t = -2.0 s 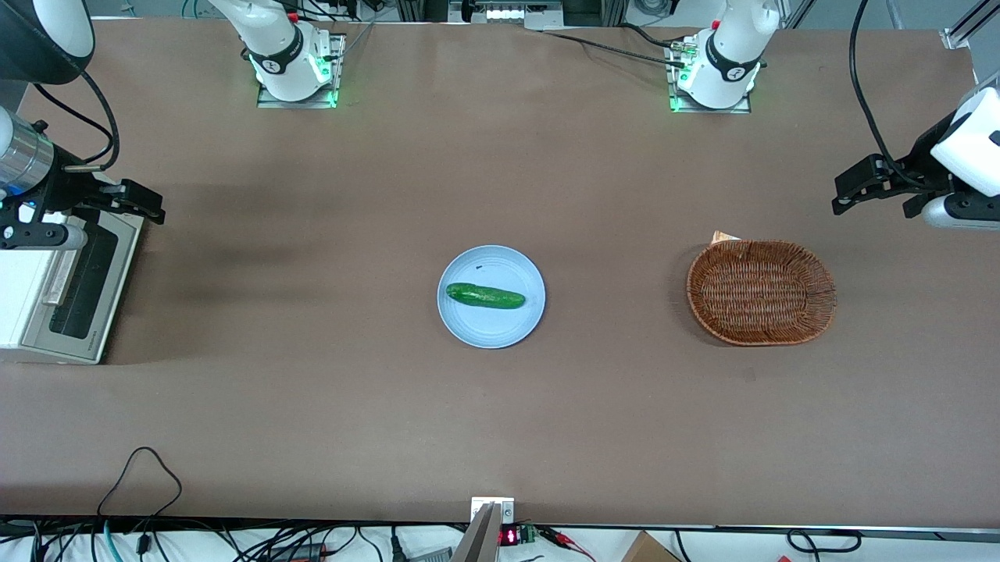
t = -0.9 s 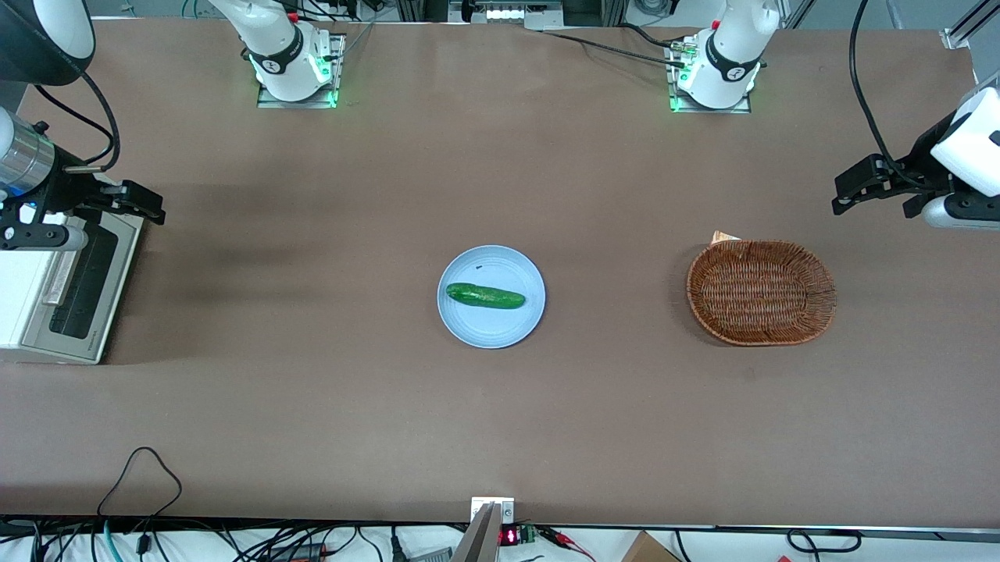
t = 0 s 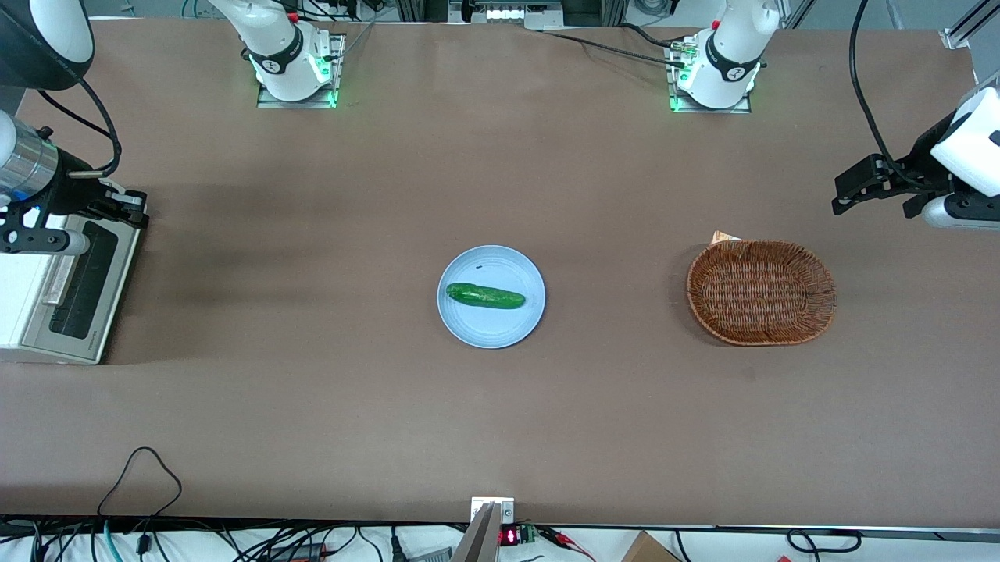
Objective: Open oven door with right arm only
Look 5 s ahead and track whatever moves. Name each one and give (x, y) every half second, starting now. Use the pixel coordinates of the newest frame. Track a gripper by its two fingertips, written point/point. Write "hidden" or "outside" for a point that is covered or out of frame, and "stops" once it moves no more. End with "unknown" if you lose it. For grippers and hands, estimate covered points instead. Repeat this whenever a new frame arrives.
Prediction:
oven door with glass window: (84, 284) (84, 284) (84, 284) (84, 284) (84, 284) (84, 284) (84, 284) (85, 284) (93, 284) (103, 284) (118, 285)
left gripper: (145, 228)/(148, 217) (124, 244)/(127, 234) (87, 268)/(90, 258) (77, 274)/(80, 264) (68, 279)/(71, 270) (63, 283)/(66, 273) (64, 283)/(68, 273) (67, 283)/(70, 273) (81, 283)/(84, 273) (101, 283)/(104, 274) (127, 288)/(130, 279)

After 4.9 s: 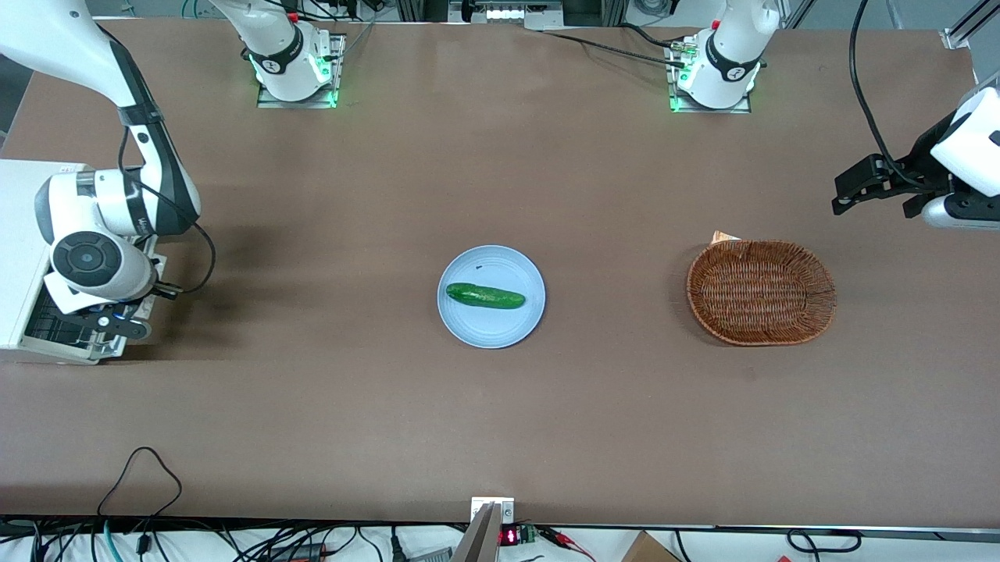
oven door with glass window: (116, 284) (126, 287) (137, 291) (147, 294) stops
left gripper: (123, 287)/(127, 278) (142, 293)/(145, 283) (160, 298)/(163, 289) (177, 303)/(180, 294) (182, 304)/(185, 294) (187, 304)/(190, 295) (193, 302)/(196, 292) (202, 275)/(205, 265) (184, 237)/(187, 226) (179, 223)/(183, 212) (179, 217)/(183, 207)

